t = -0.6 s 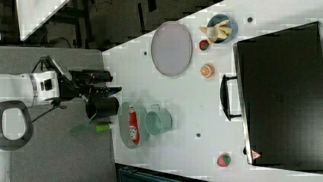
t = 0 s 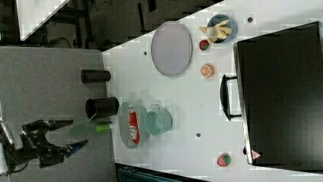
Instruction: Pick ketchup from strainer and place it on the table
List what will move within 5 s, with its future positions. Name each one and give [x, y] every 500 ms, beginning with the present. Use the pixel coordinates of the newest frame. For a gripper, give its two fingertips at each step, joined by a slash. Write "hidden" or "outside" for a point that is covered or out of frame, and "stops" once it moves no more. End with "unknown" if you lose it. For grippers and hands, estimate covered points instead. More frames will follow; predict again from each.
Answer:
red ketchup bottle: [133, 126] [133, 126] [133, 126] [133, 126] [133, 126] [132, 126] [130, 125] [127, 121] [131, 107] [136, 93] [168, 95]
black two-finger robot gripper: [73, 121]/[88, 141] [86, 124]/[97, 136] [98, 127]/[105, 131] [113, 128]/[119, 129] [130, 128]/[136, 129] [131, 129]/[137, 130] [129, 129]/[136, 130] [126, 126]/[134, 127] [129, 111]/[138, 113] [134, 97]/[144, 100] [167, 100]/[176, 104]

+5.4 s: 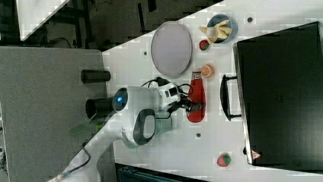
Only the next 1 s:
red ketchup bottle: [196, 97] [196, 102] [196, 104]
black two-finger robot gripper: [196, 104]/[205, 107] [195, 107]/[203, 111] [169, 100]/[182, 108]

